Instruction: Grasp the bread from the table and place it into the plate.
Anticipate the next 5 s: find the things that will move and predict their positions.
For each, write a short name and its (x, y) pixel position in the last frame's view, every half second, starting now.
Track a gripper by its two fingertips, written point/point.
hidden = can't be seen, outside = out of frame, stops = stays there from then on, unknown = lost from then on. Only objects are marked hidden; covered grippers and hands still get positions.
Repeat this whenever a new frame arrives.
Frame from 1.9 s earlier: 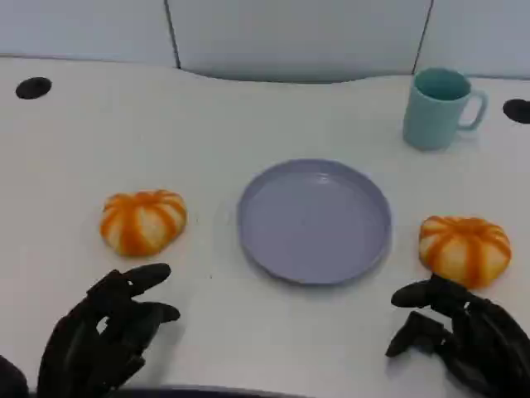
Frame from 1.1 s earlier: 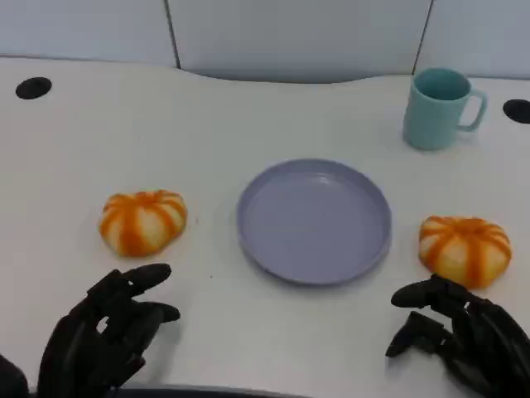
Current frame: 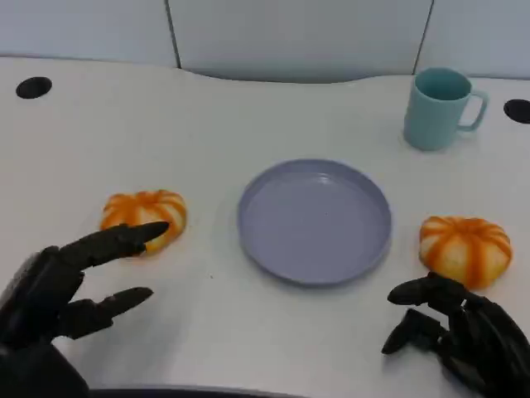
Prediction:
orange striped round bread: (143, 222) (143, 222) (143, 222) (143, 222) (143, 222) (143, 222) (143, 222) (144, 221) (147, 222) (149, 222) (158, 206)
left gripper: (152, 292)/(168, 225) (143, 265)/(168, 184) (139, 243)/(169, 155) (134, 233)/(164, 155) (132, 231)/(156, 169) (137, 235)/(156, 187) (139, 236)/(152, 195) (139, 241)/(152, 197) (139, 245)/(153, 201) (139, 245)/(153, 205) (146, 231)/(158, 191)
right gripper: (383, 351)/(389, 298) (382, 352)/(387, 299) (380, 353)/(386, 300) (381, 356)/(388, 302) (384, 358)/(391, 304) (384, 357)/(392, 304) (384, 360)/(393, 307) (385, 364)/(393, 311) (385, 365)/(393, 312) (386, 369)/(394, 315) (383, 371)/(390, 316)

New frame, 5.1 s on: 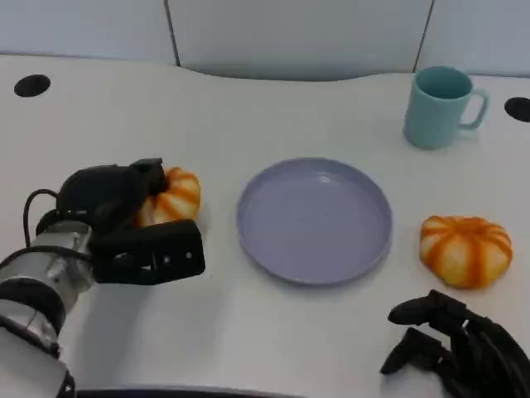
orange striped round bread: (160, 201) (181, 163) (238, 150) (297, 167) (307, 182) (304, 193) (307, 189) (311, 176) (330, 163) (337, 164) (337, 166)
left gripper: (147, 227)/(160, 187) (162, 196)/(179, 151) (213, 184)/(236, 135) (265, 200)/(296, 153) (275, 211)/(309, 167) (274, 219)/(311, 177) (271, 220)/(316, 182) (272, 211)/(322, 174) (269, 205)/(320, 168) (275, 204)/(306, 178) (276, 194)/(288, 149)
right gripper: (382, 371)/(389, 317) (381, 371)/(388, 316) (375, 369)/(381, 313) (365, 370)/(369, 313) (359, 373)/(363, 317) (355, 377)/(359, 321) (353, 378)/(356, 323) (352, 378)/(356, 323) (352, 377)/(355, 322) (352, 377)/(355, 322) (355, 373)/(359, 318)

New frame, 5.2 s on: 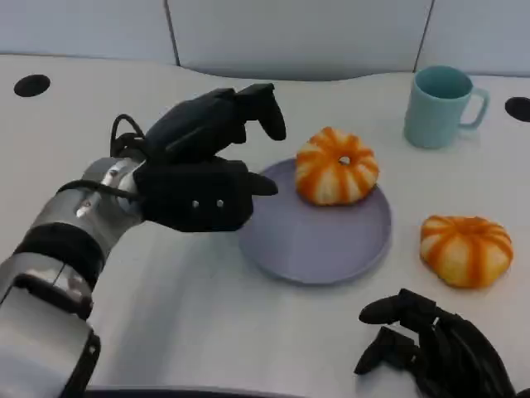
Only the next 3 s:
left gripper: (277, 190)/(281, 138) (247, 202)/(259, 141) (206, 231)/(217, 169) (183, 262)/(185, 208) (179, 290)/(169, 245) (168, 313)/(159, 275) (170, 318)/(158, 280)
right gripper: (356, 371)/(360, 317) (363, 366)/(367, 312) (367, 363)/(371, 309) (368, 361)/(372, 307) (371, 358)/(375, 304) (376, 353)/(382, 299) (378, 350)/(385, 297)

